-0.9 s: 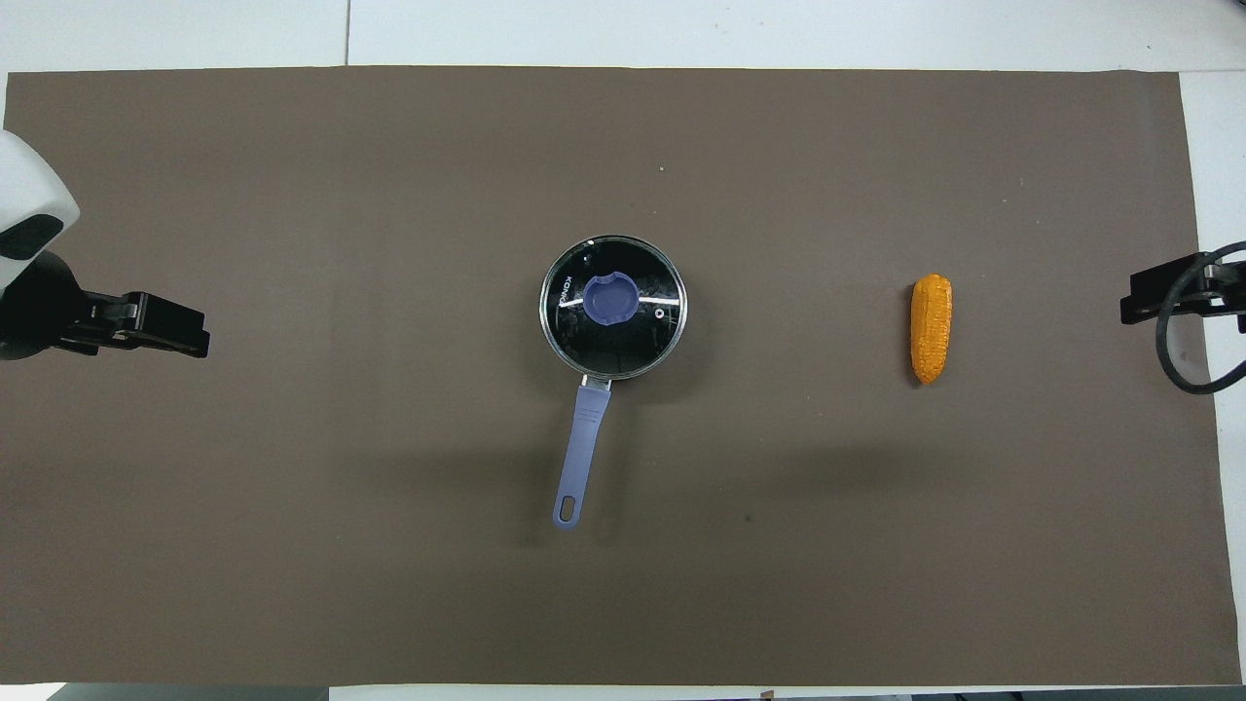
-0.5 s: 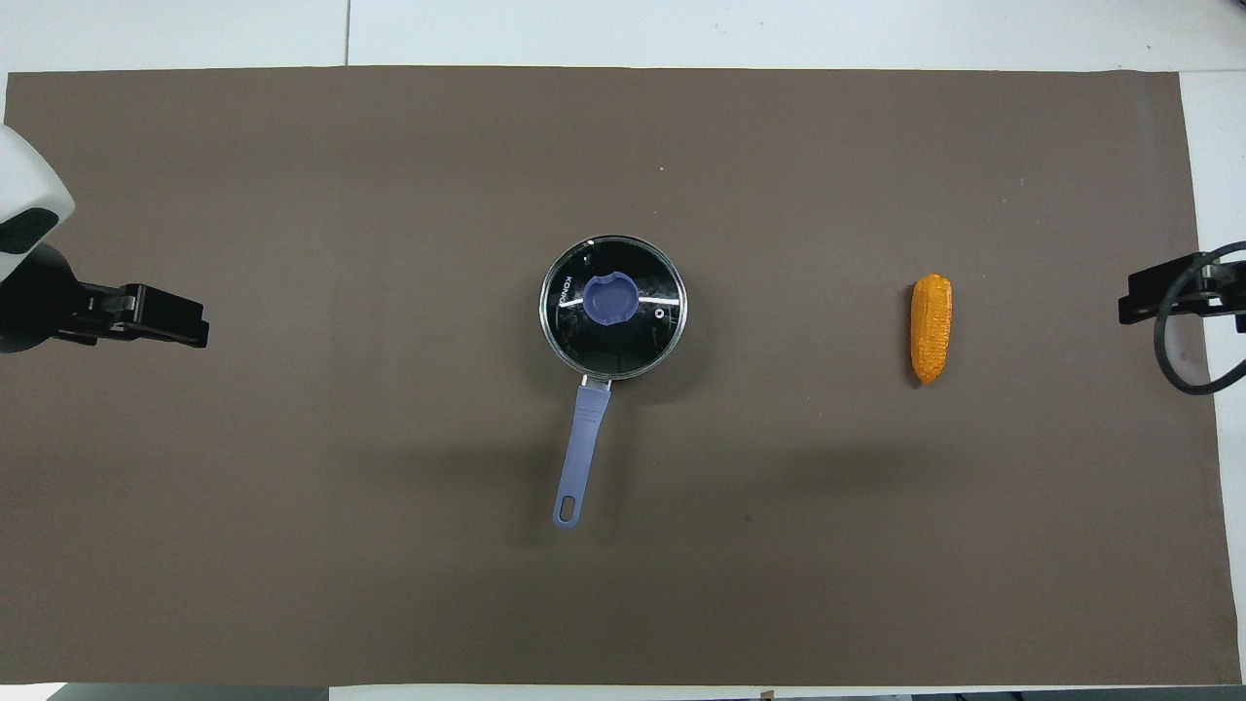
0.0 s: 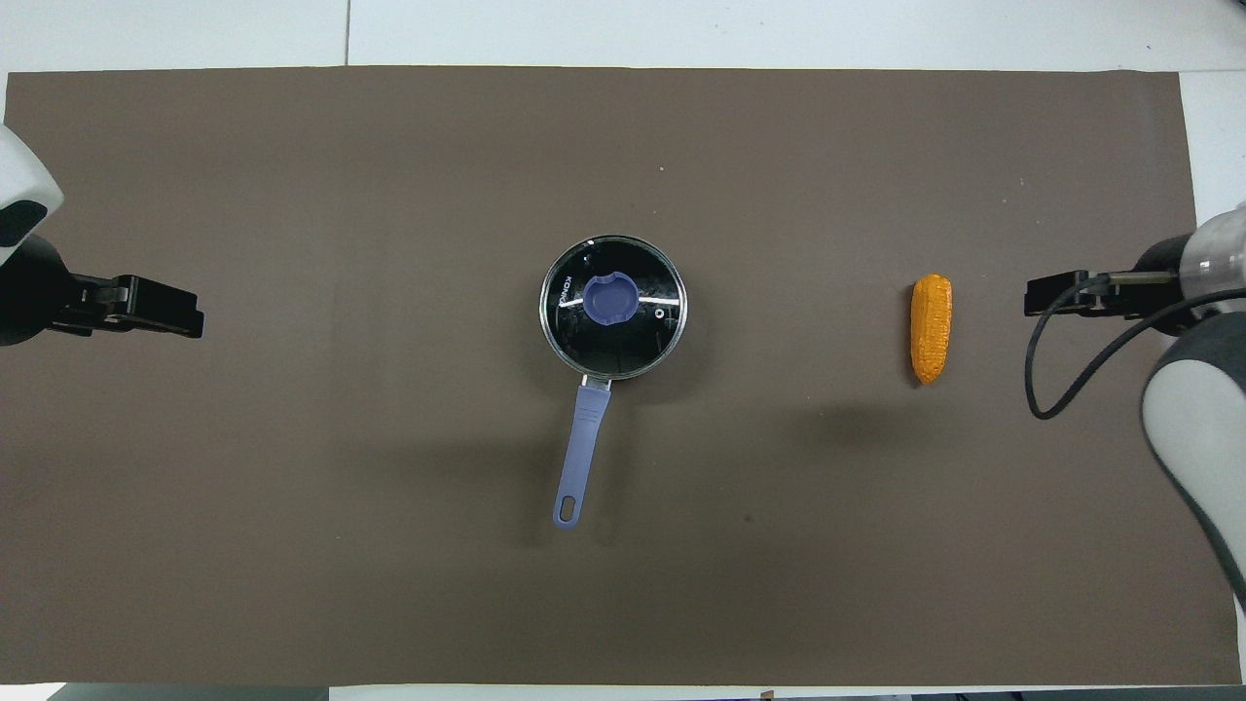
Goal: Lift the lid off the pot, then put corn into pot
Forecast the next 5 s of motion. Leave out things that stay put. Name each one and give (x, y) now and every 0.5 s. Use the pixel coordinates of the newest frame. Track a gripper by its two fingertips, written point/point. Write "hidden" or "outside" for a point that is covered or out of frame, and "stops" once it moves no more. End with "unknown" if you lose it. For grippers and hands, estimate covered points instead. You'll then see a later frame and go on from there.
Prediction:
glass lid with blue knob: (613, 306) (613, 306) (613, 306) (613, 306) (613, 306) (613, 306) (613, 306) (613, 306) (613, 306) (607, 305) (562, 291)
yellow corn cob: (931, 327) (931, 327) (931, 327) (924, 327) (923, 331) (919, 308) (901, 300) (891, 300) (884, 302) (877, 301) (828, 287)
robot's left gripper: (190, 323)/(85, 322) (307, 313)/(205, 317) (537, 290)/(448, 296) (615, 273)/(533, 281) (640, 280)/(562, 286) (654, 281)/(577, 286) (646, 280)/(569, 285) (646, 290)/(570, 294) (638, 292)/(580, 296) (634, 291)/(580, 295) (587, 272)/(529, 278)
robot's right gripper: (1126, 307)/(1033, 305) (1005, 302)/(929, 297) (957, 319)/(898, 315) (935, 327)/(910, 325) (935, 329)/(910, 328) (941, 306)/(913, 306) (918, 296)/(890, 298) (909, 297)/(881, 300) (901, 298)/(873, 301) (898, 297)/(870, 300) (848, 283)/(817, 284)

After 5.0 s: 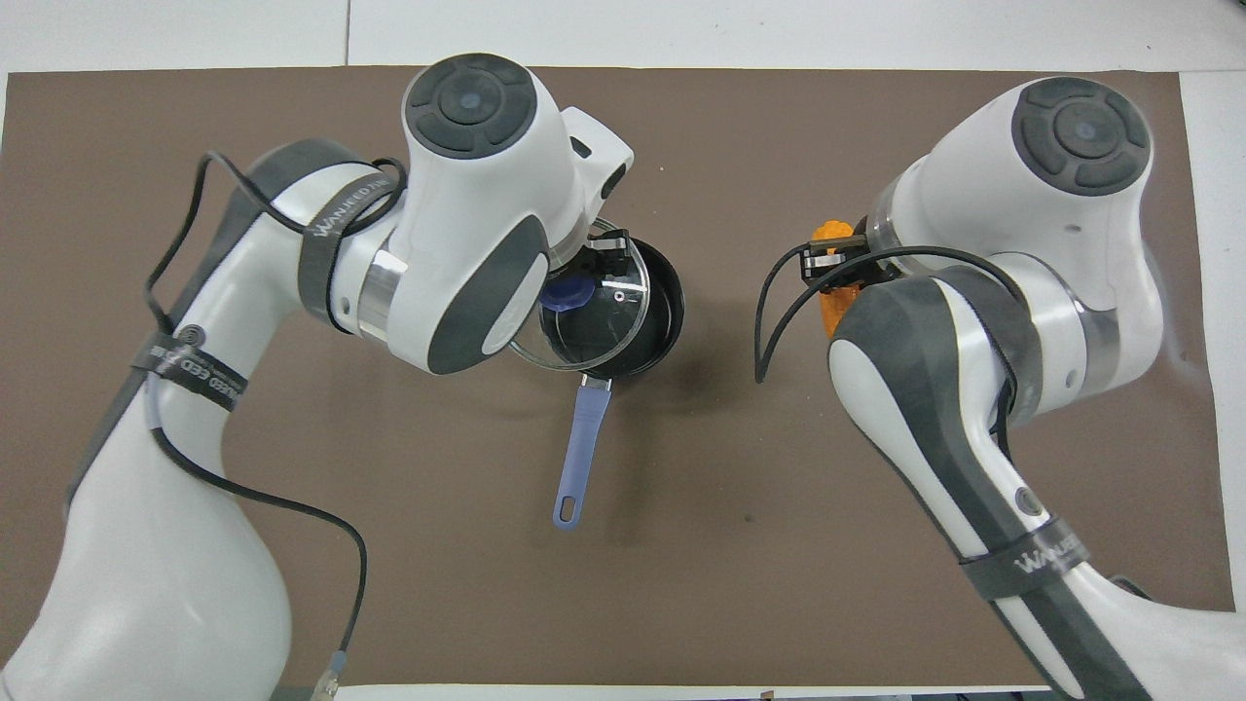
glass lid with blue knob: (576, 294) (374, 253) (208, 273) (203, 325) (219, 336) stops
yellow corn cob: (839, 286) (675, 298) (586, 312) (594, 313) (612, 312) stops
robot's left gripper: (595, 275)/(538, 282) (387, 236)/(327, 238) (217, 262)/(165, 258) (211, 316)/(162, 312) (228, 329)/(181, 325) (223, 320)/(153, 311) (165, 276)/(81, 273) (131, 297)/(31, 296) (138, 330)/(35, 332) (164, 329)/(59, 329) (165, 323)/(60, 323)
robot's right gripper: (858, 283)/(828, 284) (689, 298)/(658, 297) (605, 308)/(577, 308) (613, 308)/(586, 308) (666, 292)/(595, 289) (880, 274)/(786, 261) (1134, 298)/(1020, 292) (1149, 308)/(1041, 306) (1186, 306)/(1079, 299) (1203, 305)/(1096, 301) (1201, 306)/(1095, 302)

